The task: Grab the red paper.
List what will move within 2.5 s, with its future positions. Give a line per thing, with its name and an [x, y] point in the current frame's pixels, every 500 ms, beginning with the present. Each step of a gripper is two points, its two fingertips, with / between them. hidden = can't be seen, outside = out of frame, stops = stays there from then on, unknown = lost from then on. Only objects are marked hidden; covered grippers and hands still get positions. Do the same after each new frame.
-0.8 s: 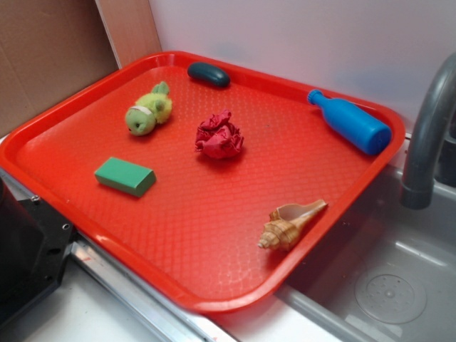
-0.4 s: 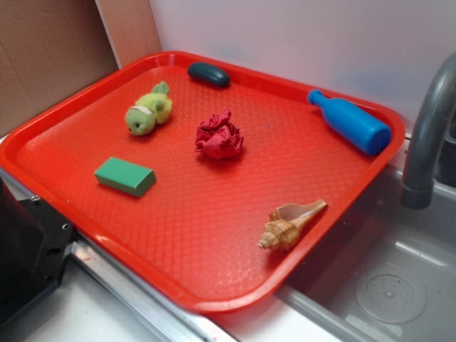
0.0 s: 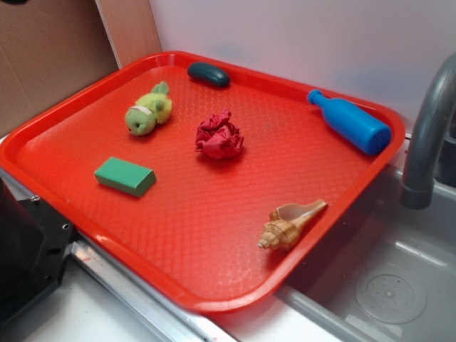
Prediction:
crumpled red paper: [219, 135] [219, 135] [219, 135] [220, 134] [217, 129] [192, 118]
robot's right gripper: outside [86, 16]/[110, 38] [208, 83]/[203, 116] [227, 127]/[216, 166] [224, 135]/[218, 164] [193, 109]/[191, 129]

